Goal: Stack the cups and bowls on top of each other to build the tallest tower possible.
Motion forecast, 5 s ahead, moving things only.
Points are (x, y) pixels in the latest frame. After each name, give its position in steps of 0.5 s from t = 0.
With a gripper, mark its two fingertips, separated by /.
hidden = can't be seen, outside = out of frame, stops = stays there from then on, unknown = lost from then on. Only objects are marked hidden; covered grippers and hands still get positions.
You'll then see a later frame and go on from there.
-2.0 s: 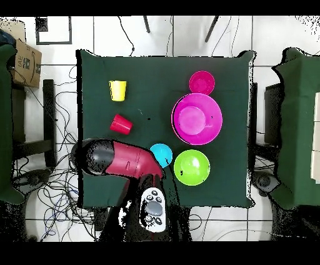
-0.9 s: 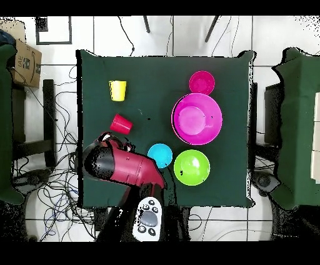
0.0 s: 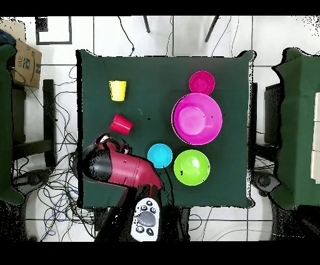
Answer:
gripper: (115, 136)/(124, 142) (114, 135)/(123, 142) (113, 133)/(122, 140) (112, 135)/(120, 141) (109, 138)/(117, 145) (107, 141)/(115, 148) (111, 140)/(118, 146) (113, 137)/(121, 143) (114, 136)/(122, 142) (111, 129)/(118, 136) (101, 130)/(108, 137)

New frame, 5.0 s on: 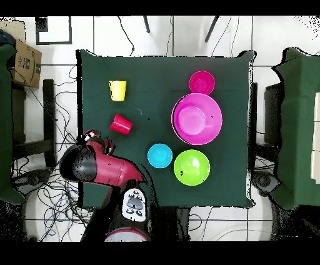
purple cup: (103, 147) (103, 147) (103, 147) (104, 148) (107, 149) (104, 147) (102, 148) (101, 144) (103, 139) (113, 135) (131, 136)
gripper: (100, 130)/(108, 137) (94, 138)/(102, 145) (102, 146)/(109, 152) (111, 145)/(118, 151) (112, 151)/(118, 157) (111, 148)/(112, 149) (110, 148)/(110, 148) (110, 145)/(110, 145) (113, 142)/(113, 142) (124, 138)/(124, 138) (142, 140)/(142, 140)

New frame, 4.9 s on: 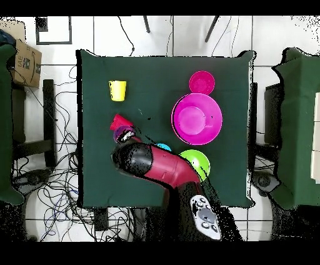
purple cup: (125, 135) (146, 140) (154, 145) (158, 145) (167, 141) (179, 136) (187, 130) (190, 128) (190, 127) (183, 124) (173, 124)
large magenta bowl: (197, 119) (197, 119) (197, 119) (197, 119) (197, 119) (197, 119) (197, 119) (197, 119) (197, 119) (196, 119) (190, 119)
gripper: (136, 139)/(136, 139) (154, 144)/(154, 144) (164, 152)/(164, 152) (166, 153)/(166, 153) (175, 149)/(175, 149) (189, 143)/(189, 143) (198, 136)/(198, 136) (201, 134)/(201, 134) (200, 130)/(200, 130) (192, 126)/(192, 126) (181, 124)/(181, 124)

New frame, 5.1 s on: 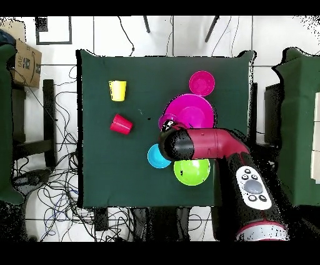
purple cup: (170, 124) (174, 126) (197, 133) (201, 132) (198, 131) (193, 131) (190, 131) (186, 133) (187, 132) (190, 130) (190, 126)
large magenta bowl: (189, 119) (191, 119) (192, 118) (192, 118) (192, 118) (192, 118) (192, 119) (190, 126) (190, 124) (193, 119) (193, 119)
gripper: (179, 125)/(179, 125) (183, 127)/(183, 127) (205, 134)/(205, 134) (213, 136)/(213, 136) (208, 135)/(208, 135) (201, 133)/(201, 133) (194, 135)/(194, 135) (190, 136)/(190, 136) (191, 135)/(191, 135) (195, 131)/(195, 131) (196, 127)/(196, 127)

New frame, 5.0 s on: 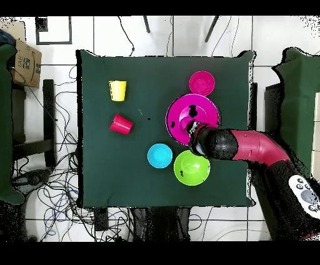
purple cup: (190, 126) (191, 124) (194, 121) (198, 118) (199, 116) (199, 116) (198, 117) (196, 120) (194, 122) (196, 123) (197, 123)
gripper: (196, 127)/(196, 127) (197, 126)/(197, 126) (201, 122)/(201, 122) (204, 119)/(204, 119) (205, 118)/(205, 118) (205, 118)/(205, 118) (205, 120)/(205, 120) (203, 122)/(203, 122) (202, 124)/(202, 124) (198, 120)/(207, 124) (203, 119)/(211, 123)

